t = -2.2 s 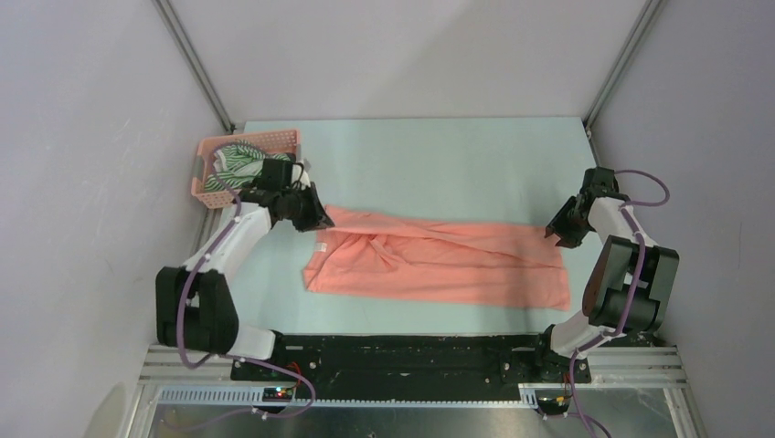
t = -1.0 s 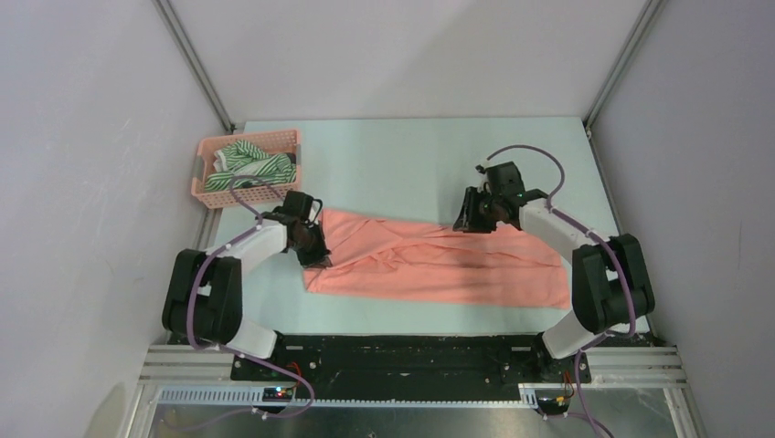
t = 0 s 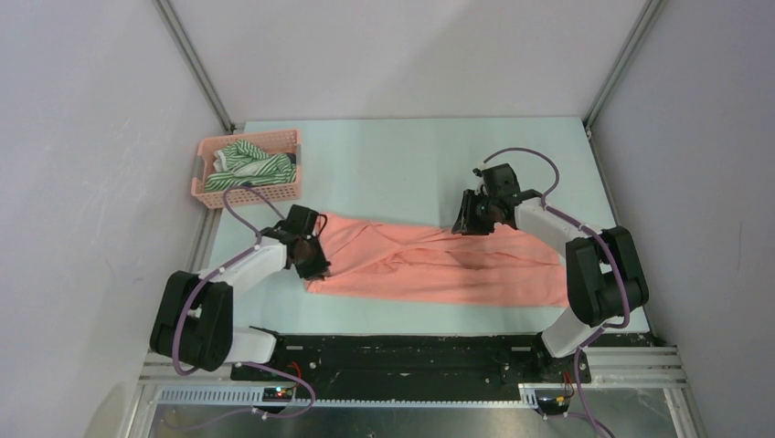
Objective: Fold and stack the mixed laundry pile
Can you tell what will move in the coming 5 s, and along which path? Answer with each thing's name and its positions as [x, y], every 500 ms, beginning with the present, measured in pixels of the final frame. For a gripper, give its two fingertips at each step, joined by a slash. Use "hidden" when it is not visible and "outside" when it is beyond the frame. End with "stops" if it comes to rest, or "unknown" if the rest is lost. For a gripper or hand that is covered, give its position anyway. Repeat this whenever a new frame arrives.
salmon pink t-shirt: [434, 261] [434, 261] [434, 261] [434, 261] [432, 251] [426, 225] stops
robot's left gripper: [324, 275]/[327, 274] [314, 227]/[324, 222] [319, 223]/[323, 221] [320, 219]/[325, 216] [329, 197]/[329, 197] [355, 133]/[356, 131] [359, 141]/[370, 129] [343, 204]/[355, 192] [340, 211]/[350, 199] [347, 195]/[347, 195] [354, 178]/[354, 178]
robot's right gripper: [454, 231]/[461, 232] [421, 233]/[428, 234] [400, 247]/[405, 247] [408, 222]/[415, 223] [433, 213]/[441, 215] [479, 188]/[487, 191] [485, 195]/[495, 198] [516, 211]/[531, 217] [531, 236]/[545, 242] [536, 243]/[537, 243] [525, 269]/[525, 269]

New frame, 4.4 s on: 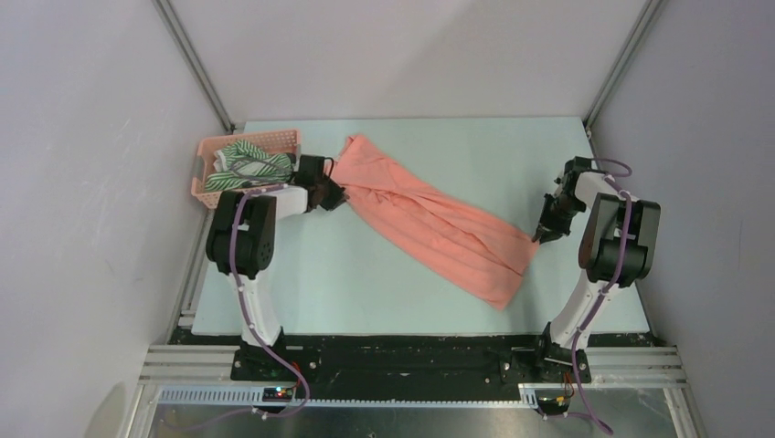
salmon pink t-shirt: [426, 219] [429, 220] [424, 218] [421, 218] [420, 218] [420, 218] [420, 218] [413, 217] [406, 232] stops
robot's left gripper: [346, 197]/[346, 197] [353, 180]/[353, 180] [365, 162]/[365, 162] [354, 187]/[363, 180] [384, 275]/[394, 271] [421, 307]/[429, 303] [434, 312]/[436, 311] [414, 300]/[414, 300] [372, 323]/[372, 323] [342, 250]/[359, 244] [344, 178]/[359, 168]
robot's right gripper: [536, 241]/[539, 242] [527, 267]/[527, 267] [493, 284]/[493, 284] [493, 292]/[493, 292] [497, 290]/[497, 290] [496, 290]/[496, 290] [496, 289]/[496, 289] [488, 293]/[488, 293] [473, 318]/[473, 318] [463, 266]/[474, 271] [462, 244]/[472, 246]

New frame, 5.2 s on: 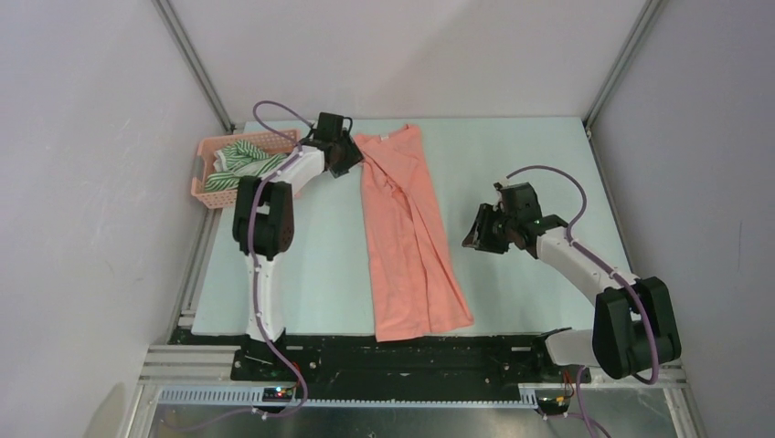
robot's left gripper: [348, 170]/[361, 160] [353, 148]/[353, 148] [361, 127]/[365, 123] [357, 145]/[367, 136] [397, 188]/[408, 184] [406, 191]/[416, 187] [410, 194]/[412, 193] [408, 191]/[408, 191] [406, 190]/[406, 190] [400, 189]/[402, 188] [394, 187]/[404, 183]
robot's right gripper: [464, 243]/[475, 246] [468, 224]/[478, 228] [466, 230]/[476, 234] [462, 237]/[471, 240] [427, 278]/[435, 279] [421, 299]/[429, 300] [425, 303]/[425, 303] [419, 298]/[419, 298] [417, 298]/[417, 298] [413, 298]/[413, 298] [421, 276]/[434, 277]

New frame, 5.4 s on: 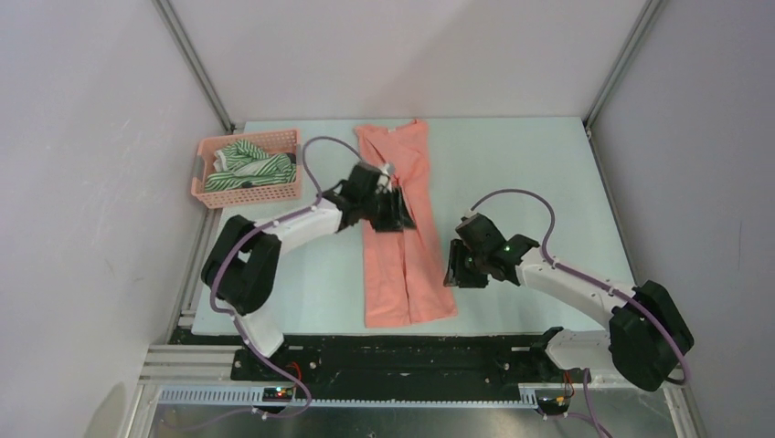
salmon pink t-shirt: [402, 226] [402, 226] [402, 229] [402, 230] [402, 228] [401, 222] [401, 217] [400, 202] [400, 191] stops
robot's left gripper: [404, 229]/[415, 227] [394, 270]/[406, 269] [352, 299]/[368, 298] [353, 322]/[366, 320] [364, 331]/[364, 331] [368, 327]/[368, 327] [373, 290]/[373, 290] [371, 232]/[371, 232] [369, 192]/[369, 192] [362, 180]/[362, 180] [347, 187]/[361, 180]
robot's right gripper: [445, 283]/[458, 285] [449, 309]/[450, 309] [449, 320]/[449, 320] [446, 321]/[451, 322] [451, 324]/[452, 324] [455, 321]/[455, 321] [449, 291]/[449, 291] [434, 233]/[434, 233] [428, 194]/[428, 194] [429, 180]/[429, 180] [432, 190]/[447, 190]

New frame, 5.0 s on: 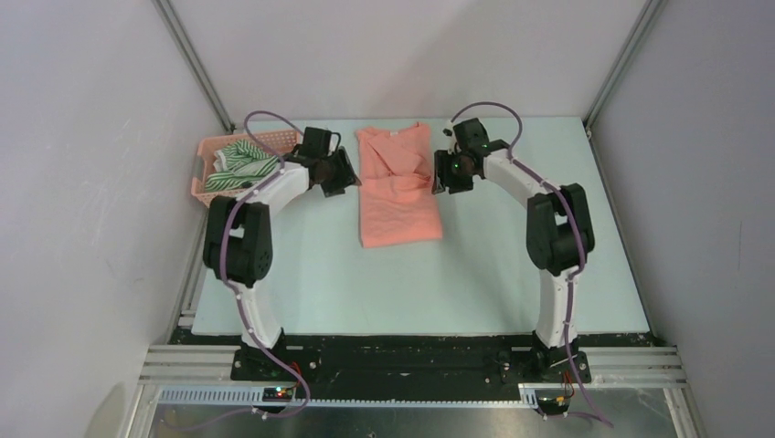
salmon pink t-shirt: [398, 186] [398, 186] [399, 189] [403, 202] [410, 220] stops
robot's left gripper: [346, 191]/[360, 184] [357, 236]/[371, 231] [365, 240]/[368, 239] [367, 259]/[367, 259] [366, 282]/[369, 282] [369, 238]/[375, 237] [378, 210]/[383, 208] [370, 198]/[384, 194] [358, 271]/[375, 267] [367, 290]/[380, 285] [374, 288]/[380, 286]
robot's right gripper: [433, 192]/[448, 192] [434, 220]/[446, 220] [434, 236]/[437, 236] [445, 255]/[445, 255] [454, 279]/[459, 280] [449, 242]/[451, 242] [443, 212]/[446, 213] [453, 212]/[464, 216] [458, 270]/[473, 277] [443, 280]/[454, 286] [446, 282]/[452, 285]

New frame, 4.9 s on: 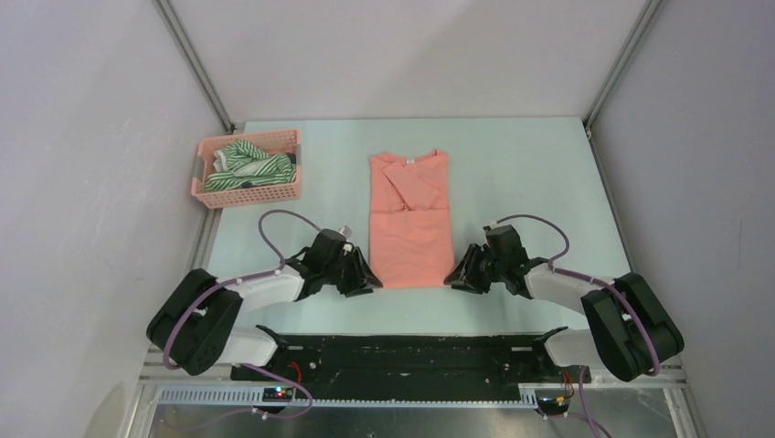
salmon pink t-shirt: [411, 221] [414, 223] [417, 225] [416, 209] [415, 199] [414, 188] [414, 188] [414, 189] [414, 189] [415, 196] [416, 207]
robot's left gripper: [373, 289]/[381, 285] [374, 285]/[374, 285] [375, 283]/[375, 283] [378, 221]/[378, 221] [374, 166]/[374, 166] [377, 157]/[379, 155] [361, 179]/[371, 172] [373, 213]/[385, 208] [381, 214]/[381, 214] [379, 222]/[379, 222] [369, 226]/[376, 223]
robot's right gripper: [446, 281]/[452, 285] [456, 286]/[456, 286] [463, 284]/[463, 284] [466, 222]/[466, 222] [449, 170]/[449, 170] [442, 148]/[445, 150] [452, 172]/[464, 179] [454, 195]/[463, 199] [455, 210]/[455, 210] [461, 221]/[461, 221] [467, 229]/[472, 232]

